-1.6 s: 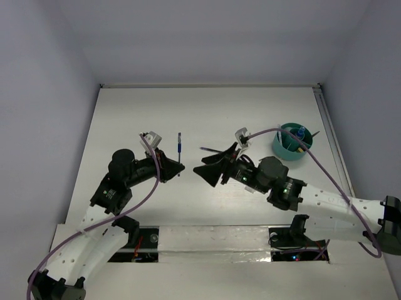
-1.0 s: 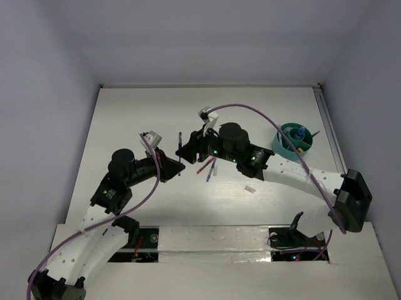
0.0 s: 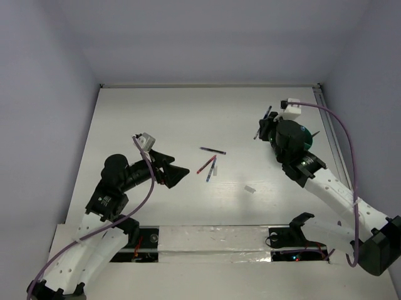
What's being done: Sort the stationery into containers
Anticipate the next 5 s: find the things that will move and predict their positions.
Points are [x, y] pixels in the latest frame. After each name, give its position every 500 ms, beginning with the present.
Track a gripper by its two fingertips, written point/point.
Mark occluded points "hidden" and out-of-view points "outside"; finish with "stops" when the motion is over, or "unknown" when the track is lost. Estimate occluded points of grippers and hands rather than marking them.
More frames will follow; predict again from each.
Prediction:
blue ballpoint pen: [263, 122] hidden hidden hidden hidden [279, 133] stops
purple pen: [213, 151] [213, 151] [213, 151] [213, 151] [213, 151] [213, 151] [213, 151] [213, 151] [211, 149] [201, 140] [190, 131]
red pen: [207, 164] [207, 164] [207, 164] [207, 164] [207, 164] [207, 164] [207, 164] [207, 164] [206, 165] [202, 169] [198, 173]
robot's left gripper: [175, 158]/[189, 169] [171, 158]/[185, 171] [171, 159]/[186, 173] [171, 159]/[185, 172] [170, 159]/[185, 171] [169, 156]/[186, 163] [168, 143]/[186, 147] [162, 132]/[181, 136] [163, 132]/[181, 136] [167, 134]/[182, 138] [175, 136]/[184, 138]
robot's right gripper: [261, 120]/[261, 120] [286, 120]/[287, 120] [287, 126]/[288, 126] [280, 135]/[290, 136] [276, 129]/[282, 130] [229, 149]/[235, 148] [211, 146]/[219, 140] [206, 156]/[212, 150] [208, 146]/[209, 146] [213, 129]/[213, 129] [190, 114]/[190, 114]

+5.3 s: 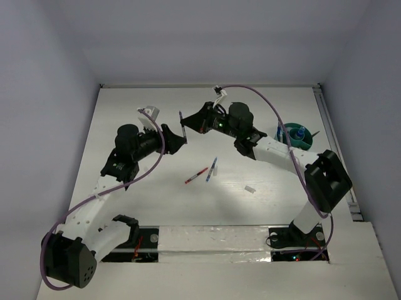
purple pen: [183, 127] [175, 127] [166, 127] [144, 115] [147, 113] [150, 114] [151, 113] [158, 114] [178, 127] [185, 132] [186, 132]
clear pen cap: [147, 171] [147, 171] [147, 171] [147, 171] hidden hidden hidden hidden [195, 106] [193, 106] [189, 108]
robot's left gripper: [176, 136]/[185, 138] [180, 137]/[182, 137] [173, 136]/[174, 136] [147, 119]/[149, 119] [154, 119]/[155, 119] [158, 122]/[159, 122] [158, 122]/[160, 122] [165, 120]/[166, 121] [185, 137]/[186, 138] [189, 141]/[189, 141] [190, 141]/[190, 141]
robot's right gripper: [181, 121]/[181, 121] [175, 124]/[175, 124] [173, 129]/[178, 127] [167, 150]/[169, 148] [144, 175]/[152, 167] [148, 169]/[152, 164] [150, 167]/[151, 166] [179, 143]/[180, 143] [194, 110]/[195, 110] [194, 101]/[195, 101] [183, 102]/[183, 102]

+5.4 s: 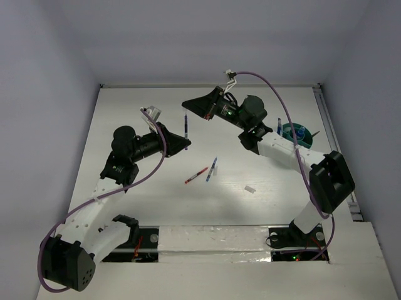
purple pen: [186, 132] [185, 131] [184, 130] [185, 129] [185, 132] [191, 136] [191, 132] [186, 118] [181, 116] [186, 124] [189, 126]
clear pen cap: [184, 109] [183, 111] [182, 112] [183, 113] [184, 115] [192, 116] [191, 111] [183, 96] [177, 95] [184, 104] [187, 107]
robot's left gripper: [190, 140]/[190, 141] [189, 139]/[190, 140] [188, 137]/[189, 138] [188, 136]/[189, 137] [189, 139]/[190, 139] [193, 143]/[194, 143] [195, 144]/[196, 145] [192, 134]/[193, 134] [186, 119]/[187, 120] [193, 133]/[193, 134] [194, 135]/[195, 135]
robot's right gripper: [183, 102]/[183, 102] [181, 103]/[182, 102] [180, 106]/[180, 105] [181, 108]/[181, 108] [182, 112]/[182, 112] [191, 118]/[191, 118] [190, 122]/[190, 122] [191, 137]/[193, 135] [198, 153]/[202, 148] [191, 120]/[198, 112] [186, 122]/[189, 117]

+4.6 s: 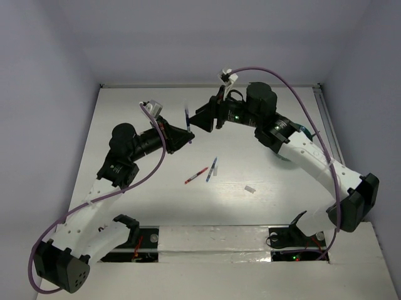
purple pen: [188, 126] [189, 126] [214, 122] [252, 114] hidden hidden hidden hidden [280, 133] stops
clear pen cap: [186, 106] [187, 107] [216, 104] [257, 98] hidden hidden hidden hidden [280, 121] stops
robot's left gripper: [193, 133]/[194, 134] [194, 135]/[195, 136] [188, 134]/[196, 140] [172, 136]/[189, 149] [166, 140]/[185, 152] stops
robot's right gripper: [188, 120]/[195, 112] [185, 121]/[188, 117] [197, 112]/[198, 112] [273, 114]/[274, 114] [290, 116]/[290, 116] [285, 126]/[285, 126] [280, 134]/[291, 135] [269, 128]/[279, 130] [218, 153]/[226, 153] [212, 157]/[218, 157] [213, 159]/[216, 159]

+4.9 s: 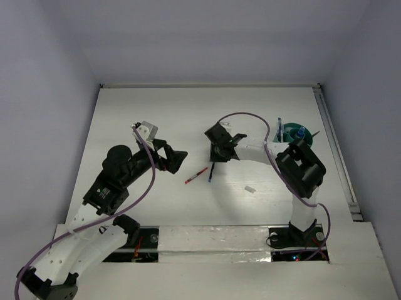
light blue pen: [212, 169] [214, 169] [210, 149] [194, 138] [190, 137] [184, 135] [175, 131] stops
robot's left gripper: [167, 141]/[187, 152] [167, 142]/[187, 153] [177, 146]/[195, 156] [190, 149]/[197, 153] [192, 148]/[193, 149] [187, 147]/[188, 147] [177, 141]/[178, 142] [176, 143]/[177, 143] stops
robot's right gripper: [213, 159]/[217, 159] [215, 159]/[215, 159] [210, 136]/[211, 136] [191, 122]/[192, 122] [190, 123]/[190, 123] [187, 126]/[192, 125] [217, 149]/[217, 149] [242, 182]/[253, 183] [244, 189]/[255, 187] [248, 188]/[250, 187] [244, 182]/[246, 182]

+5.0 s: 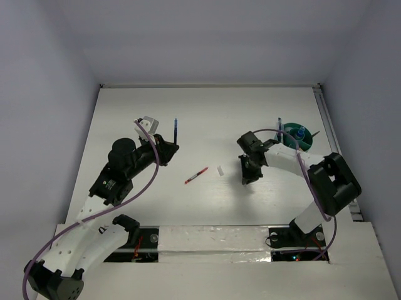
light blue pen: [175, 134] [184, 136] [192, 139] [194, 139] [193, 139] [193, 139] [192, 139] [192, 139] [192, 139] [192, 139] [192, 145]
clear pen cap: [246, 186] [226, 147] [209, 113] [197, 113] [196, 115] [196, 116] [195, 116] [196, 116] [195, 119] [195, 123] [194, 128]
robot's left gripper: [177, 145]/[178, 145] [185, 146]/[186, 146] [192, 149]/[193, 149] [193, 150]/[194, 151] [193, 150]/[194, 150] [193, 149]/[194, 150] [193, 149]/[194, 150] [193, 149]/[194, 150] [192, 149]/[193, 150] [192, 149]/[193, 150] [191, 154]/[192, 155]
robot's right gripper: [244, 182]/[245, 182] [225, 142]/[226, 142] [209, 108]/[210, 108] [197, 106]/[198, 106] [195, 110]/[196, 110] [195, 110]/[196, 110] [195, 110]/[196, 110] [195, 110]/[196, 110] [195, 113]/[196, 113] [194, 118]/[195, 117] [192, 125]/[193, 125]

